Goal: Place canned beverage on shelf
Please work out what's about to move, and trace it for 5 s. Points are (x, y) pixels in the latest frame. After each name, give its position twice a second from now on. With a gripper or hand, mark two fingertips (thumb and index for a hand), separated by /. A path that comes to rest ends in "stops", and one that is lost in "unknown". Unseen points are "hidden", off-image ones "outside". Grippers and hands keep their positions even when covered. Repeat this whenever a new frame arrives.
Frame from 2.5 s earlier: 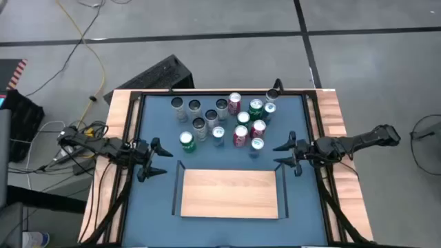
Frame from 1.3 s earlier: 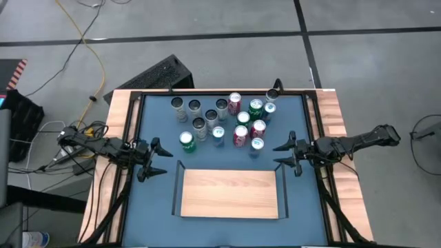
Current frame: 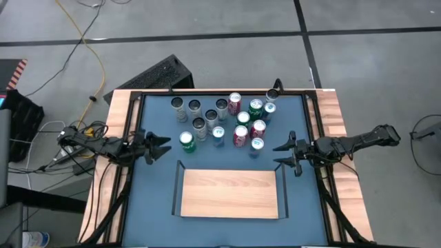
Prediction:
human hand: outside outside outside outside outside outside outside outside (412, 134)/(408, 138) (375, 79)/(371, 84) (325, 26)/(321, 32)
robot's left gripper: (171, 139)/(172, 147) (165, 128)/(169, 135) (166, 124)/(167, 135) (167, 109)/(174, 124) (170, 112)/(174, 125) (170, 116)/(176, 129) (169, 119)/(181, 131) (186, 127)/(192, 143) stops
robot's right gripper: (274, 158)/(273, 149) (274, 158)/(273, 148) (274, 158)/(273, 148) (274, 157)/(273, 149) (277, 149)/(274, 147) (295, 134)/(289, 129) (291, 120)/(294, 112) (289, 120)/(292, 111) stops

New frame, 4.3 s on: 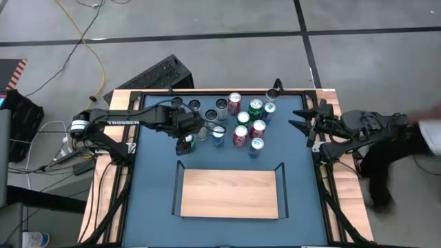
green soda can: (187, 142) (187, 142) (187, 142) (187, 142) (189, 142) (195, 143) (200, 156) (200, 182) hidden hidden hidden
human hand: (409, 114)/(404, 119) (325, 26)/(321, 32) outside outside outside outside outside outside outside outside outside
robot's left gripper: (186, 128)/(189, 144) (188, 128)/(189, 144) (185, 133)/(187, 148) (187, 134)/(189, 148) (188, 135)/(190, 147) (193, 130)/(195, 143) (196, 144)/(198, 159) (196, 170)/(199, 185) (195, 181)/(198, 196) (191, 196)/(195, 211) (190, 195)/(192, 211)

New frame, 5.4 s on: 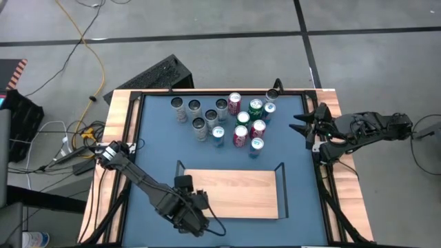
robot's left gripper: (191, 195)/(192, 210) (192, 195)/(193, 211) (192, 196)/(193, 211) (189, 197)/(190, 212) (189, 195)/(191, 213) (190, 194)/(191, 213) (192, 191)/(193, 211) (199, 188)/(199, 208) (215, 146)/(218, 165) (237, 100)/(240, 117) (244, 102)/(244, 116)

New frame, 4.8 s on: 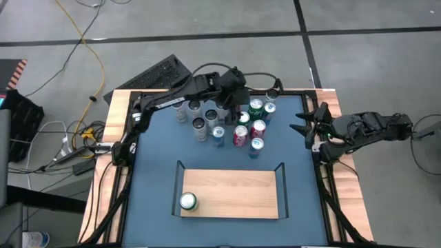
green soda can: (243, 122) (243, 122) (243, 122) (243, 122) (243, 122) (243, 122) (241, 123) (232, 128) (223, 132) hidden hidden
robot's left gripper: (243, 100)/(244, 115) (246, 105)/(245, 119) (246, 111)/(245, 124) (245, 111)/(245, 124) (244, 115)/(243, 126) (243, 110)/(243, 121) (244, 109)/(244, 121) (241, 99)/(243, 112) (226, 111)/(228, 127) (208, 134)/(213, 149) (205, 150)/(211, 163)

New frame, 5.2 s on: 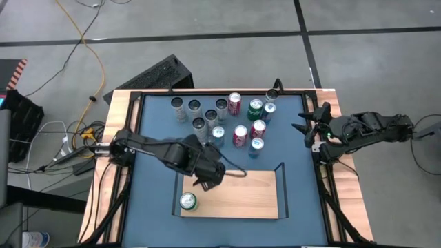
robot's left gripper: (205, 156)/(211, 169) (201, 160)/(207, 173) (199, 161)/(205, 174) (195, 163)/(202, 175) (189, 168)/(196, 180) (190, 171)/(197, 183) (191, 171)/(197, 183) (192, 174)/(198, 187) (190, 174)/(197, 188) (189, 174)/(197, 189) (193, 170)/(201, 187)

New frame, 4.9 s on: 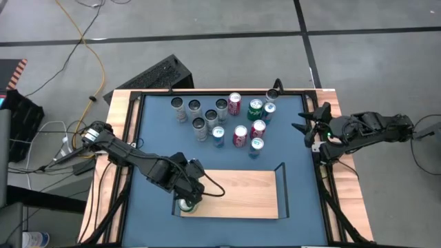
green soda can: (256, 110) (256, 110) (256, 110) (256, 110) (256, 110) (256, 110) (256, 110) (256, 110) (256, 110) (254, 108) (253, 101)
robot's left gripper: (191, 171)/(199, 187) (210, 148)/(216, 162) (239, 94)/(245, 108) (254, 82)/(258, 95) (254, 90)/(256, 105) (258, 95)/(259, 109) (260, 96)/(260, 109) (258, 99)/(259, 112) (258, 101)/(258, 111) (256, 98)/(257, 108) (257, 92)/(258, 104)

